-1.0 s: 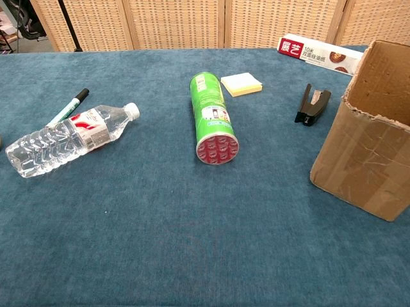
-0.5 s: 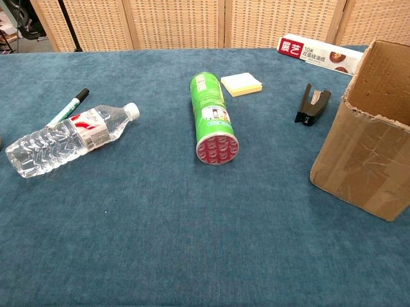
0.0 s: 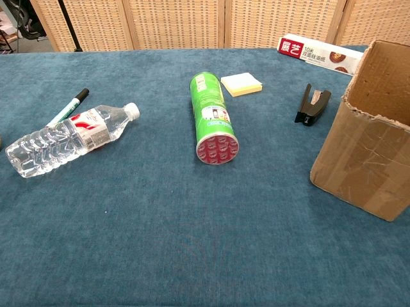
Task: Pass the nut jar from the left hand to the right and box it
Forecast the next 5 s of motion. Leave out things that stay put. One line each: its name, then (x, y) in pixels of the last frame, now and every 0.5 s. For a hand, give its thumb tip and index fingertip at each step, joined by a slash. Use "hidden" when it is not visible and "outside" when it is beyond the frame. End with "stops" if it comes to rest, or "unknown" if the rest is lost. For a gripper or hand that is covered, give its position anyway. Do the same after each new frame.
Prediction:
clear nut jar with blue label: (0, 137) (0, 133) (7, 96) (136, 129) (210, 183) (224, 193) (219, 202) stops
left robot hand: outside outside (0, 106)/(23, 63) (121, 157)/(163, 114) (190, 207)/(240, 174) (182, 185)/(258, 105) outside outside outside outside outside
right robot hand: outside outside outside outside outside outside outside outside (409, 125)/(309, 50) (343, 192)/(237, 122) (283, 229)/(183, 168)

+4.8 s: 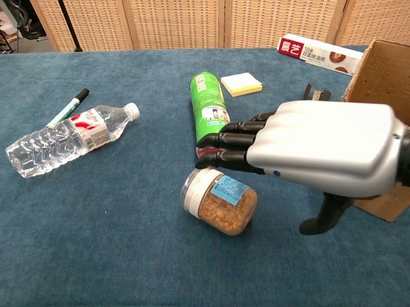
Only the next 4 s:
clear nut jar with blue label: (220, 200) (220, 200) (205, 203) (192, 146) (248, 37) (361, 14) (409, 54) (381, 133) hidden
right robot hand: (301, 229)/(196, 166) (256, 230)/(165, 172) (238, 231)/(157, 182) (222, 178)/(148, 127) (213, 107)/(140, 45) outside (409, 86)/(389, 21) outside outside

